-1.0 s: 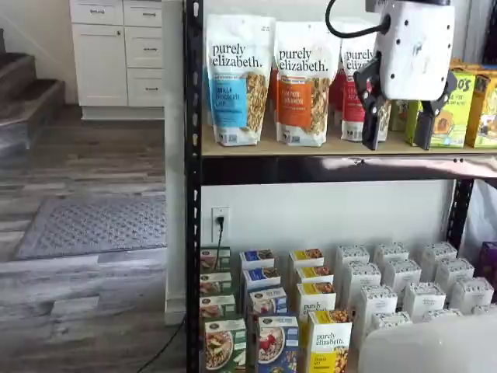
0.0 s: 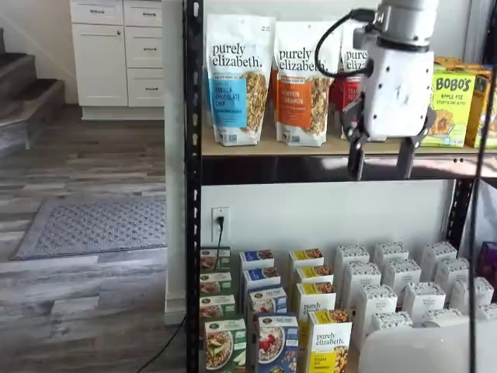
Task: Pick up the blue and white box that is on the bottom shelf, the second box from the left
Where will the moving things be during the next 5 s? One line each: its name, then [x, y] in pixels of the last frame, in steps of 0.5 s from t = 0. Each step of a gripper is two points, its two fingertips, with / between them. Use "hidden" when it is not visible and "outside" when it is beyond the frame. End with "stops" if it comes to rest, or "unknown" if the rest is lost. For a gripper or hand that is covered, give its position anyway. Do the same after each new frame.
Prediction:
white gripper with black fingers: [356, 180]/[405, 178] [335, 216]/[381, 215] [319, 248]/[363, 247] [305, 276]/[347, 274] [291, 298]/[332, 297] [283, 315]/[322, 313] [276, 325]/[314, 322] [271, 326]/[308, 323] [268, 329]/[305, 325] [266, 332]/[302, 328] [266, 334]/[301, 330]

